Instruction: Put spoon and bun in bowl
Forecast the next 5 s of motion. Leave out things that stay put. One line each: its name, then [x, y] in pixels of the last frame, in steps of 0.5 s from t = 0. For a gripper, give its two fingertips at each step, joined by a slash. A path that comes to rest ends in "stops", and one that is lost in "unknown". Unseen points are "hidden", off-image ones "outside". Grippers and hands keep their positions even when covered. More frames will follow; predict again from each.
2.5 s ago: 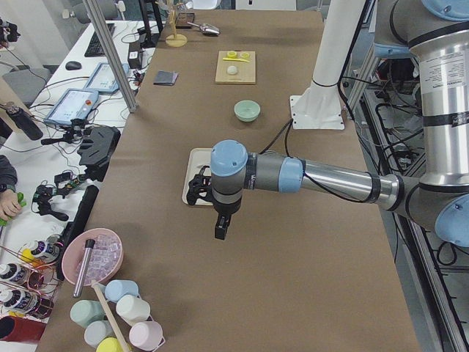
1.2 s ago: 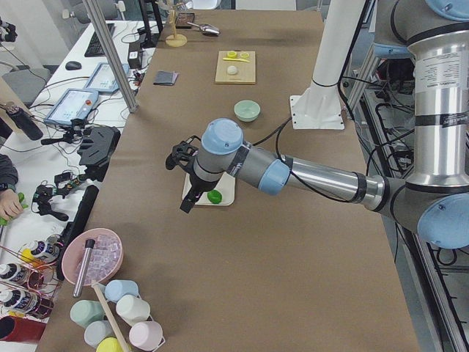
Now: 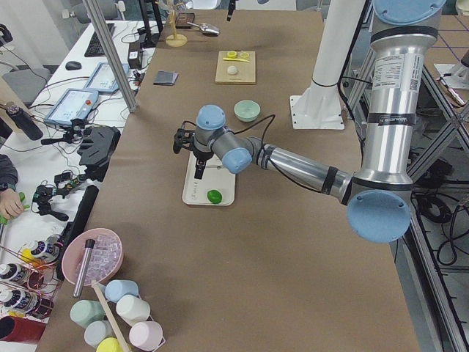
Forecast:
robot's left gripper: [198, 177]/[202, 157] [201, 169]/[203, 151] [202, 169]/[203, 156] [205, 167]/[206, 159] [206, 169]/[207, 161] [206, 166]/[207, 164] [207, 152]/[207, 152] [209, 148]/[209, 147] [210, 162]/[213, 151] [211, 165]/[213, 154] [211, 164]/[213, 155]
robot's right gripper: [230, 19]/[231, 14] [225, 42]/[228, 36] [225, 50]/[228, 43] stops

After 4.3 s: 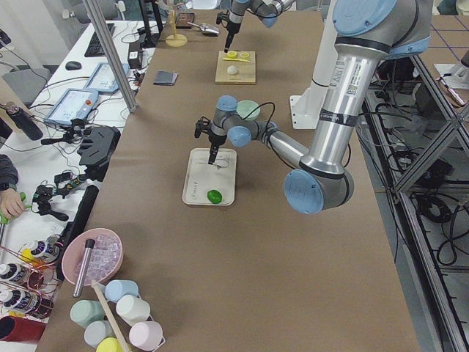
white spoon: [215, 164] [215, 164] [215, 164] [215, 164] [215, 164] [216, 152] [217, 140] [222, 129] [231, 120] [240, 111] [242, 110]
robot's left gripper: [210, 164]/[213, 153] [211, 164]/[213, 155] [211, 165]/[213, 156] [214, 164]/[217, 156] [217, 164]/[219, 156] [217, 164]/[218, 159] [218, 151]/[220, 146] [227, 125]/[227, 120] [244, 111]/[244, 106] [246, 110]/[246, 106] [248, 112]/[247, 102]

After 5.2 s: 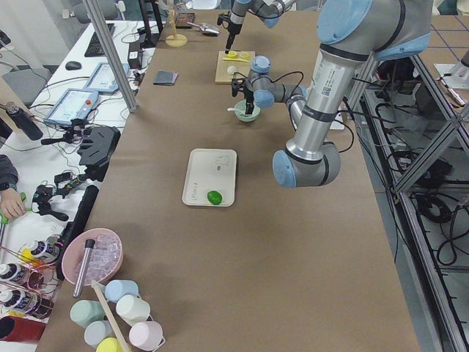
round white bun: [232, 70] hidden hidden hidden hidden hidden hidden hidden hidden hidden [248, 114]
robot's left gripper: [246, 114]/[246, 99] [231, 123]/[233, 109] [218, 134]/[222, 120] [217, 135]/[221, 121] [217, 135]/[221, 121] [217, 134]/[221, 120] [217, 134]/[222, 120] [218, 135]/[223, 121] [218, 135]/[222, 121] [213, 136]/[218, 122] [194, 147]/[203, 134]
robot's right gripper: [228, 53]/[230, 46] [230, 59]/[232, 51] [233, 67]/[235, 59] [233, 70]/[234, 64] [233, 70]/[233, 67] [231, 71]/[232, 69] [237, 80]/[238, 78] [248, 93]/[248, 92] [249, 99]/[250, 95] [236, 87]/[238, 80] [213, 55]/[213, 47]

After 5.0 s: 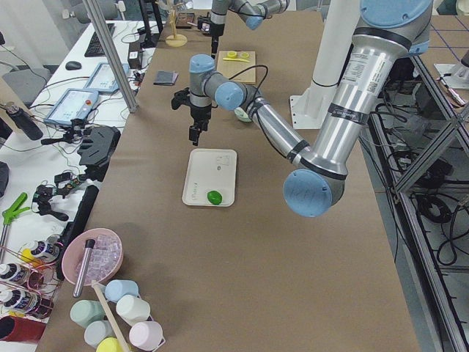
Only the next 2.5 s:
robot's left gripper: [196, 145]/[205, 132] [184, 186]/[197, 168] [189, 225]/[203, 203] [192, 230]/[205, 208] [193, 230]/[206, 208] [196, 231]/[209, 209]
robot's right gripper: [214, 59]/[215, 51] [216, 19]/[213, 11] [238, 2]/outside [242, 0]/outside [243, 1]/outside [246, 2]/outside

